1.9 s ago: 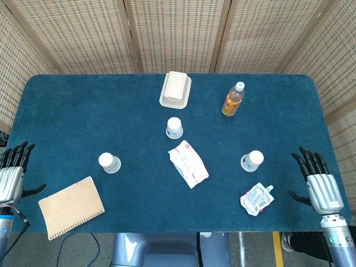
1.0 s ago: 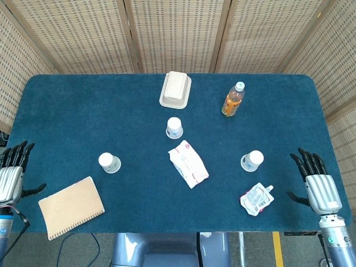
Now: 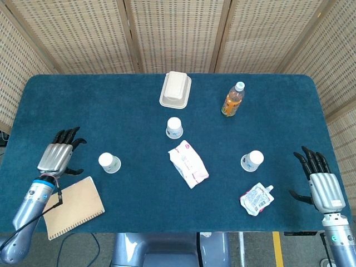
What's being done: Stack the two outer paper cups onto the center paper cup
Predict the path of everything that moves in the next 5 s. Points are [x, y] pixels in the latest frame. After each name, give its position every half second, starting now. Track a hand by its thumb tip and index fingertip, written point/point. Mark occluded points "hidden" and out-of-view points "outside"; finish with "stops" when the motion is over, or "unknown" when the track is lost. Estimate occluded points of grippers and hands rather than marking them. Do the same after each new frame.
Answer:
white paper cup: [110, 163] [110, 163] [111, 162] [116, 148] [136, 128] [159, 122] [167, 122] [170, 122] stops
left robot hand: [83, 170]/[86, 142] [101, 172]/[107, 147] [104, 170]/[110, 150] [109, 156]/[114, 137] [130, 136]/[135, 117] [153, 130]/[159, 109] [160, 131]/[170, 99] [158, 133]/[168, 101] [148, 136]/[157, 112] [148, 137]/[156, 118] [157, 136]/[166, 117]
right robot hand: [289, 191]/[294, 153] [292, 190]/[298, 151] [293, 189]/[300, 151] [295, 188]/[303, 150] [300, 184]/[310, 147] [303, 183]/[314, 146] [304, 183]/[315, 146] [303, 183]/[314, 146] stops

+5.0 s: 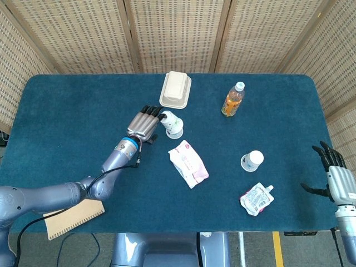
white paper cup: [252, 161] [252, 161] [252, 161] [252, 161] [252, 161] [252, 161] [252, 161] [252, 161] [252, 161] [251, 160] [245, 157]
left robot hand: [157, 136]/[166, 117] [162, 137]/[174, 114] [160, 134]/[171, 113] [160, 138]/[170, 117] [163, 140]/[175, 118] [147, 144]/[156, 117] [95, 164]/[98, 124] [72, 179]/[68, 139] [68, 180]/[64, 139] [68, 179]/[63, 138] [67, 178]/[62, 137]
right robot hand: [301, 184]/[313, 146] [302, 184]/[314, 146] [302, 184]/[314, 146] [303, 183]/[315, 146] [303, 184]/[315, 146] [301, 184]/[312, 146] [293, 184]/[301, 148] [273, 176]/[270, 150] [263, 172]/[260, 147] [258, 169]/[254, 149] [252, 165]/[250, 147]

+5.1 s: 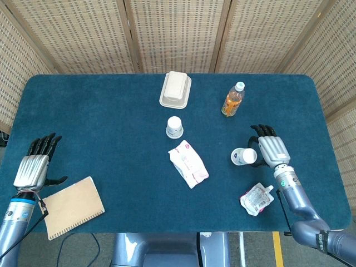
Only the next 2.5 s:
white paper cup: [244, 156] [210, 142] [189, 131] [176, 123] stops
right robot hand: [251, 165]/[249, 146] [219, 150]/[214, 131] [196, 139]/[192, 121] [184, 131]/[180, 113] [181, 128]/[174, 102] [197, 134]/[190, 103]

